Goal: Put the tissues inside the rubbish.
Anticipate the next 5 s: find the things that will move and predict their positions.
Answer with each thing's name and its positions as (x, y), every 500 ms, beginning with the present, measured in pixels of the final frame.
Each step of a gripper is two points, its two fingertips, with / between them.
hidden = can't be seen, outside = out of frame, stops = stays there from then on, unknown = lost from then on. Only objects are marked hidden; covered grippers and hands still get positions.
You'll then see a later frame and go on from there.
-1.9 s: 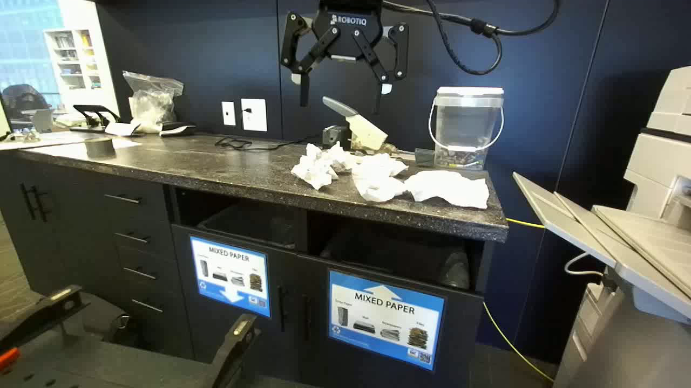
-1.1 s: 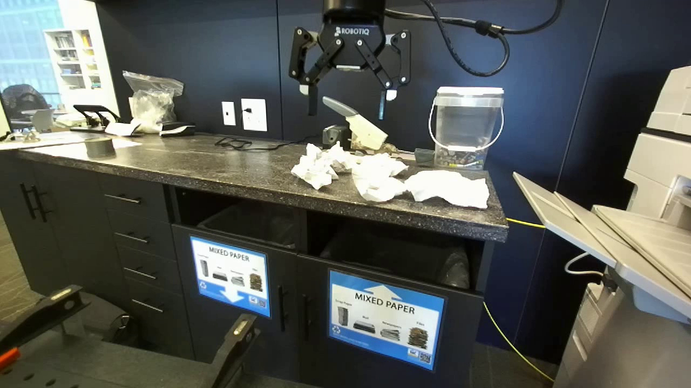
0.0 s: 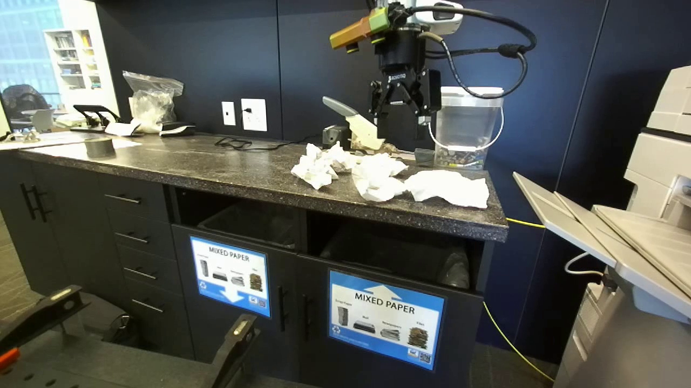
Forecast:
long crumpled white tissue: (447, 189) (447, 189) (447, 189) (449, 189) (453, 190) (454, 187) (455, 184) (451, 183) (430, 180) (417, 170) (419, 156)
gripper: (421, 140)/(386, 139) (427, 152)/(409, 145) (433, 169)/(422, 161) (447, 181)/(436, 171) (457, 195)/(447, 184) (454, 207)/(444, 194) (452, 205)/(445, 198) (450, 203)/(447, 202) (432, 203)/(427, 202) (416, 194)/(411, 194) (441, 180)/(434, 181)

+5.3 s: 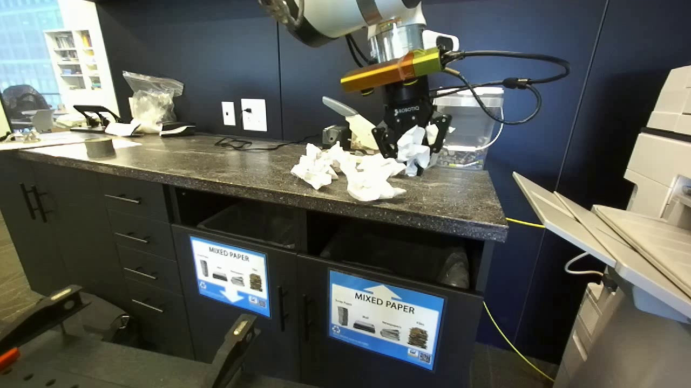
long crumpled white tissue: (416, 150) (357, 170) (325, 195) (308, 224) (326, 265) hidden hidden hidden hidden hidden hidden
gripper: (423, 175)/(416, 175) (362, 187)/(356, 187) (322, 211)/(315, 210) (308, 236)/(302, 236) (327, 267)/(321, 267) (345, 270)/(340, 269) (365, 261)/(360, 260) (369, 256)/(365, 255) (369, 250)/(365, 250) (372, 246)/(368, 245) (375, 247)/(366, 245)

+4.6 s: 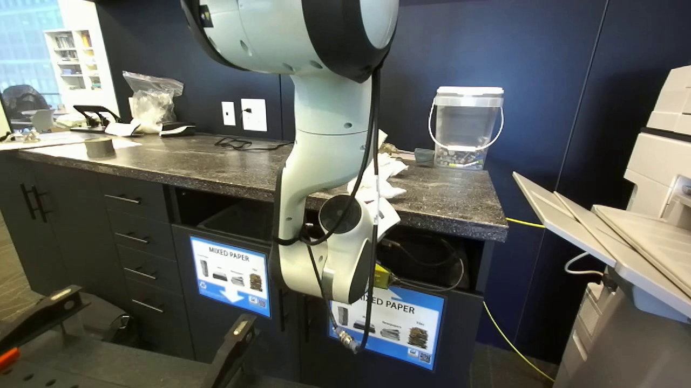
gripper: (373, 246)/(368, 245) (377, 247)/(364, 245) (385, 252)/(355, 249) (384, 259)/(352, 256) (383, 249)/(350, 246) (376, 246)/(339, 246) (363, 224)/(322, 230) (351, 145)/(313, 158) (305, 125)/(270, 137) (329, 128)/(299, 141) (322, 141)/(295, 151)

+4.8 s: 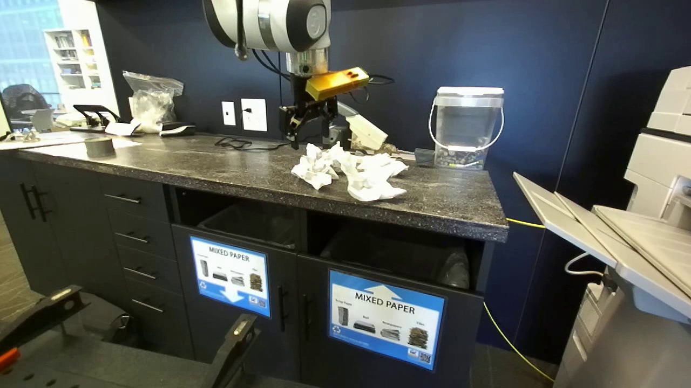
crumpled white tissue: (314, 170) (314, 170) (314, 170) (315, 171) (317, 172) (317, 173) (317, 174) (315, 175) (309, 177) (303, 177) (301, 182)
gripper: (324, 136)/(297, 148) (320, 149)/(295, 158) (328, 160)/(302, 169) (329, 168)/(302, 176) (331, 172)/(303, 178) (330, 177)/(306, 182) (323, 182)/(315, 184) (320, 184)/(316, 185) (313, 187)/(309, 188) (305, 186)/(300, 186) (298, 192)/(292, 192)

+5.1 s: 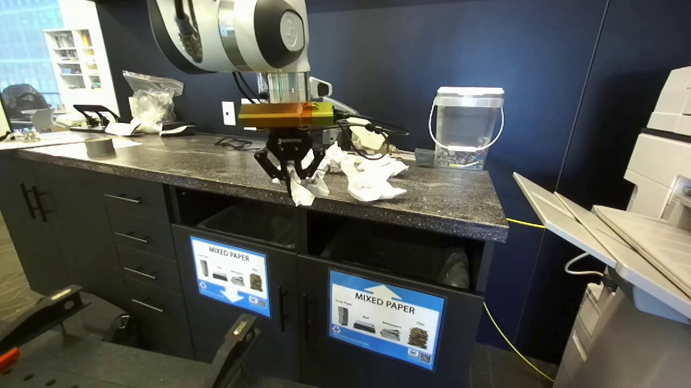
crumpled white tissue: (301, 183) (309, 218) (316, 254) (333, 273) (349, 260) (360, 249) (366, 248) (371, 248) (374, 247) hidden hidden
gripper: (298, 194)/(292, 195) (297, 220)/(291, 220) (304, 256)/(298, 256) (324, 282)/(319, 282) (345, 263)/(340, 262) (349, 253)/(345, 252) (363, 251)/(359, 249) (366, 248)/(362, 246) (365, 246)/(361, 244) (367, 249)/(363, 248) (372, 256)/(357, 250)

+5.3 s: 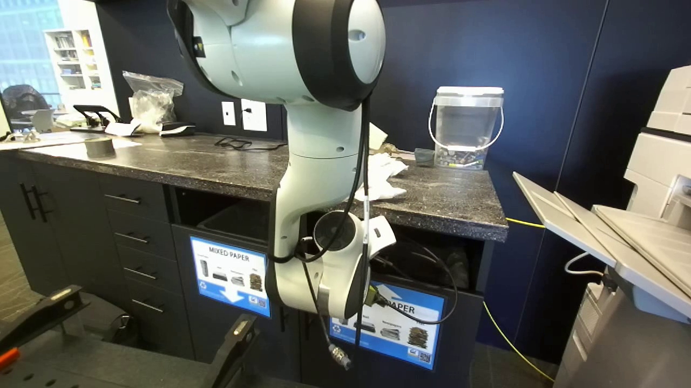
gripper: (377, 261)/(353, 252) (384, 256)/(354, 248) (379, 253)/(346, 247) (375, 248)/(337, 246) (357, 176)/(318, 182) (336, 111)/(301, 122) (331, 113)/(304, 126) (330, 128)/(310, 142) (329, 133)/(314, 150) (332, 146)/(322, 163) (340, 155)/(332, 172)

